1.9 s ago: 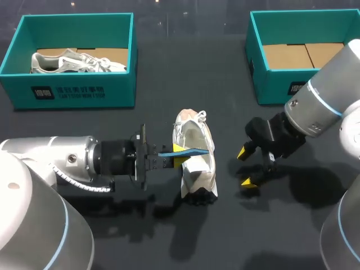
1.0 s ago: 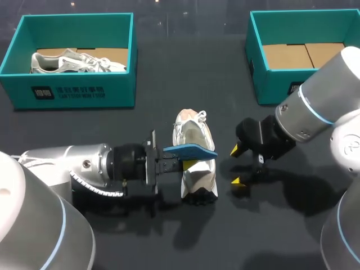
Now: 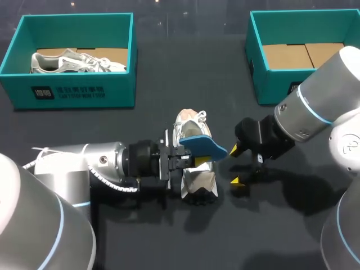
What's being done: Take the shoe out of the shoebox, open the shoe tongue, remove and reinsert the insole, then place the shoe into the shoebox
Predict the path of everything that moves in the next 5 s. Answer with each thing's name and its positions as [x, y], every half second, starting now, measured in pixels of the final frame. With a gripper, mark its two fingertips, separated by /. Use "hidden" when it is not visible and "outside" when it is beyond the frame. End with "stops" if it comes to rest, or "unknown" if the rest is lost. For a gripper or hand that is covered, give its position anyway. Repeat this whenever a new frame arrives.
black and blue insole: [202, 148] [200, 150] [198, 149] [196, 149] [195, 151] [194, 152] [196, 154] [197, 157] [197, 157] [196, 156] [195, 151]
robot's left gripper: [210, 155]/[210, 157] [208, 154]/[208, 156] [201, 155]/[201, 157] [202, 156]/[202, 158] [201, 158]/[201, 160] [196, 159]/[196, 161] [199, 156]/[199, 158] [200, 149]/[201, 161] [203, 153]/[204, 161] [202, 159]/[202, 161] [200, 154]/[201, 156]

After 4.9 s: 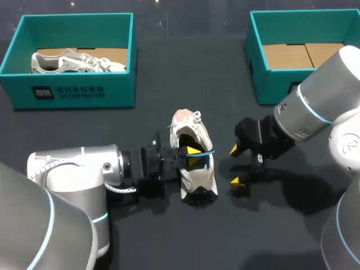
robot's left gripper: [200, 155]/[200, 157] [203, 151]/[204, 161] [203, 159]/[204, 161] [200, 155]/[200, 157] [205, 150]/[206, 161] [200, 161]/[200, 163] [202, 154]/[202, 159] [199, 159]/[199, 164] [201, 162]/[201, 163] [200, 154]/[199, 164] [194, 155]/[190, 167]

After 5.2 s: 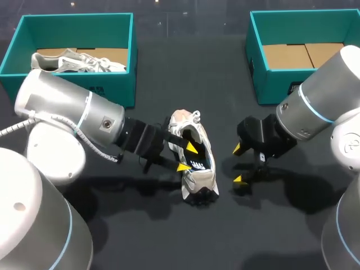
robot's left gripper: [195, 155]/[190, 167] [184, 148]/[177, 159] [157, 144]/[157, 144] [152, 142]/[152, 142] [155, 139]/[155, 139] [176, 142]/[176, 142] [187, 152]/[187, 152] [188, 163]/[188, 163] [192, 171]/[192, 171] [199, 171]/[199, 171] [201, 177]/[201, 177]
robot's right gripper: [236, 183]/[236, 158] [265, 181]/[264, 156] [269, 180]/[267, 155] [271, 180]/[271, 155] [299, 180]/[300, 156] stops

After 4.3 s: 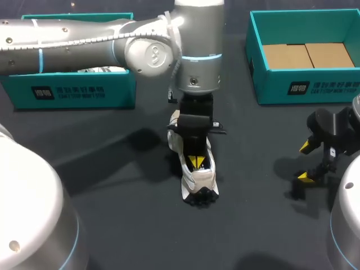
robot's left gripper: [197, 166]/[197, 166] [200, 179]/[200, 179] [207, 167]/[207, 167] [210, 179]/[210, 179] [201, 177]/[201, 177] [202, 173]/[202, 173] [198, 156]/[198, 156] [203, 158]/[192, 158] [212, 158]/[181, 159] [208, 149]/[182, 152] [203, 146]/[184, 150]

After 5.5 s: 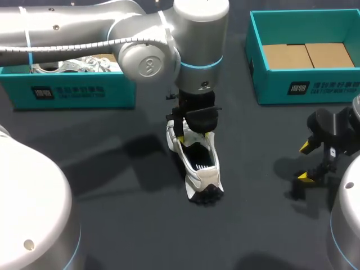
robot's left gripper: [201, 135]/[182, 140] [190, 112]/[179, 116] [192, 123]/[181, 125] [197, 149]/[188, 150] [197, 148]/[189, 149] [203, 149]/[192, 151] [208, 144]/[177, 155] [210, 150]/[185, 169] [206, 152]/[195, 178] [204, 161]/[204, 191] [206, 165]/[210, 195]

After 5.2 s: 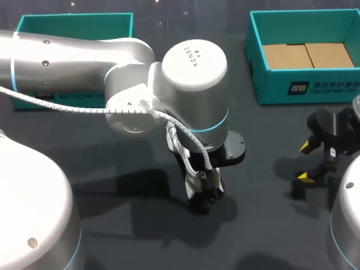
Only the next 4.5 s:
white and pink sneaker: [195, 156] [195, 156] [195, 156] [192, 133] [189, 109] [186, 85] [150, 37] [106, 10] [88, 1] [80, 1]
robot's left gripper: [206, 168]/[212, 197] [205, 176]/[212, 203] [209, 186]/[213, 199] [211, 191]/[213, 197] [206, 168]/[206, 173] [183, 117]/[183, 122] [140, 60]/[139, 63] [96, 26]/[95, 29] [82, 19]/[81, 21] [52, 13]/[50, 15]

